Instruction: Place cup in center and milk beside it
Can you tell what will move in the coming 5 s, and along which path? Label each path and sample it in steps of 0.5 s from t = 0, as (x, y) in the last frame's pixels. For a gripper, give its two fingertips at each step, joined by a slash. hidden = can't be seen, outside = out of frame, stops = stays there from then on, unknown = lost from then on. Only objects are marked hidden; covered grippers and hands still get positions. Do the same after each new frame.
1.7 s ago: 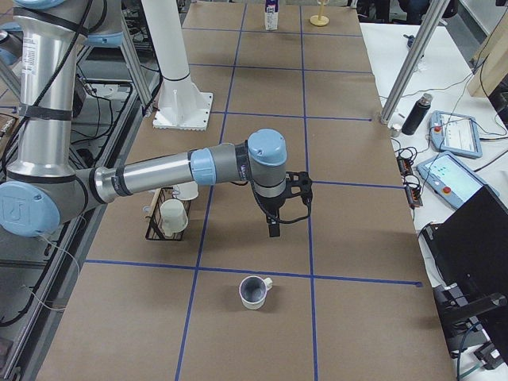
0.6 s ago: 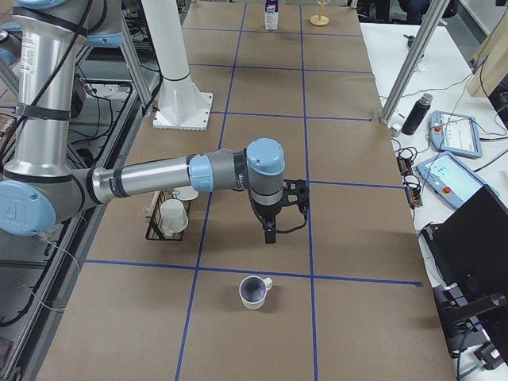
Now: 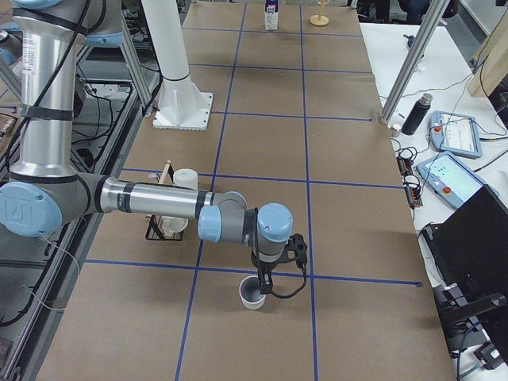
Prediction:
white mug with gray interior: (254, 292) (254, 292) (254, 292) (262, 253) (274, 194) (285, 138) (295, 115) (299, 107) stops
robot's right gripper: (260, 257)/(264, 286) (255, 285)/(259, 314) (253, 296)/(255, 314) (268, 292)/(268, 294) (291, 216)/(291, 217) (283, 138)/(283, 138) (294, 108)/(293, 109) (298, 107)/(298, 108) (299, 110)/(299, 110) (301, 100)/(301, 109) (304, 97)/(302, 114)

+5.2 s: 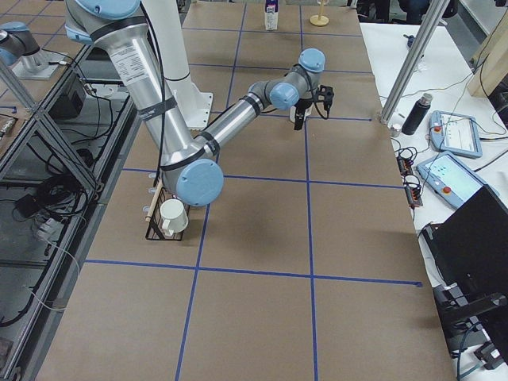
blue and white milk carton: (271, 14) (271, 14) (271, 14) (271, 14) (273, 14) (281, 13) (288, 12) (295, 25) (300, 48) (306, 71) (308, 82)
robot's left gripper: outside outside outside outside/(275, 1) outside/(274, 4) (275, 0)/(276, 3) outside (300, 5)/(301, 8) (307, 38)/(308, 43) (312, 59)/(313, 64) (311, 70)/(312, 74)
robot's right gripper: (298, 111)/(297, 129) (283, 144)/(284, 163) (280, 152)/(281, 171) (277, 161)/(279, 181) (277, 161)/(279, 182) (277, 161)/(279, 181) (277, 161)/(279, 181) (275, 165)/(277, 186) (274, 170)/(275, 191) (271, 173)/(272, 194) (270, 174)/(271, 196)

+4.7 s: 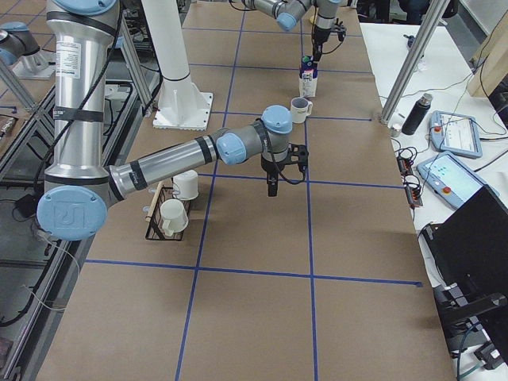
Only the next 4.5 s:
blue and white milk carton: (308, 78) (308, 84) (308, 88) stops
robot's left gripper: (312, 64)/(312, 69) (311, 70)/(312, 75) (312, 66)/(313, 74) (309, 53)/(312, 61) (288, 23)/(289, 30) outside/(273, 7) outside outside stops
robot's right gripper: (271, 174)/(271, 195) (270, 174)/(271, 196) (270, 174)/(271, 195) (271, 173)/(272, 194) (280, 173)/(279, 196) (283, 179)/(284, 204) (285, 178)/(287, 202) (283, 173)/(285, 197) (279, 177)/(282, 200) (277, 179)/(280, 203)

